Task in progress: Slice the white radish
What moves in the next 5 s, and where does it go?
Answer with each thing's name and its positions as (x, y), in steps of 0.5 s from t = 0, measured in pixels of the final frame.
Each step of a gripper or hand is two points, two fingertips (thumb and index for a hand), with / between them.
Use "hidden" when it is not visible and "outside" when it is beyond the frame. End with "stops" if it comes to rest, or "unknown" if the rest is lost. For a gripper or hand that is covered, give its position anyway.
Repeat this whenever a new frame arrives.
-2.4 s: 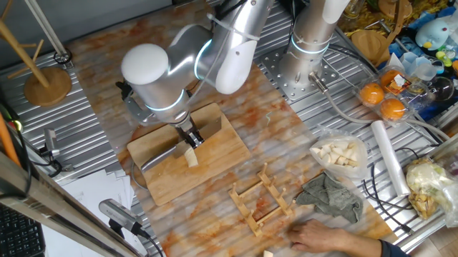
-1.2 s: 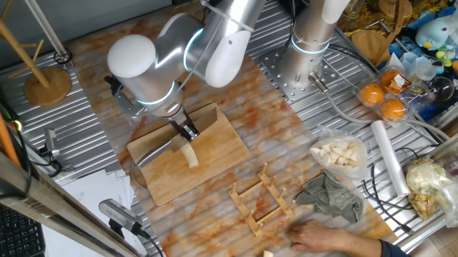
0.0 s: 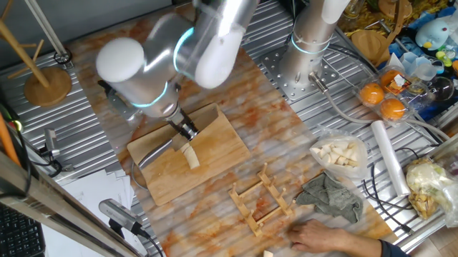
gripper: (193, 135)/(193, 135) (192, 137)/(191, 137) (191, 137)/(191, 137) (192, 139)/(191, 139) (191, 139)/(191, 138) (189, 128)/(189, 128) (188, 130)/(188, 130) (188, 132)/(188, 132) (188, 135)/(187, 135) (187, 133)/(187, 133) (186, 129)/(186, 129)

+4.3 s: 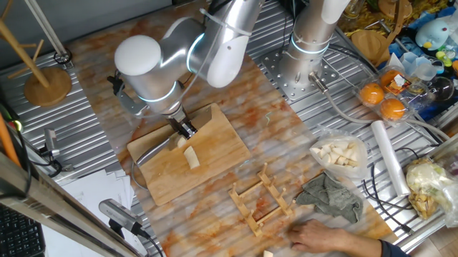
human hand: (292, 247)/(288, 236) (292, 247)/(288, 236) (292, 247)/(288, 236) (292, 247)/(288, 236) (292, 247)/(288, 236) (292, 247)/(288, 235) (292, 241)/(289, 230) (293, 219)/(293, 208) (292, 217)/(293, 206) stops
gripper: (188, 135)/(188, 135) (187, 128)/(186, 127) (186, 130)/(185, 130) (187, 131)/(187, 131) (191, 139)/(190, 139) (193, 143)/(193, 142) (191, 135)/(191, 135) (194, 137)/(194, 137) (195, 137)/(195, 137) (197, 134)/(197, 133) (198, 134)/(198, 134)

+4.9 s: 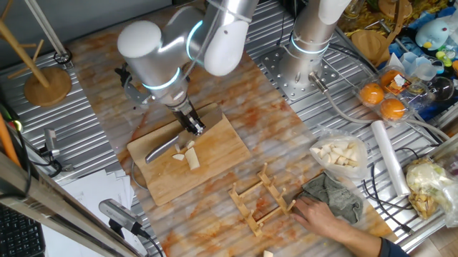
steel cleaver: (187, 133) (185, 130) (184, 126) (197, 133) (212, 144) (220, 156) (219, 163) (217, 168) (216, 172) stops
wooden rack: (262, 201) (262, 201) (262, 201) (251, 197) (240, 193) stops
human hand: (291, 215)/(293, 203) (291, 215)/(293, 203) (291, 215)/(293, 203) (281, 208)/(283, 197) (269, 204)/(273, 193) (271, 225)/(274, 215) (282, 252)/(282, 242) (283, 249)/(283, 239) (283, 249)/(283, 239) (282, 247)/(282, 237) (276, 230)/(277, 217)
gripper: (198, 135)/(198, 134) (198, 135)/(198, 135) (198, 123)/(197, 122) (204, 128)/(203, 128) (226, 145)/(225, 145) (234, 156)/(234, 155) (232, 165)/(232, 165) (228, 172)/(228, 172) (228, 172)/(227, 172) (229, 174)/(226, 170) (231, 159)/(224, 149)

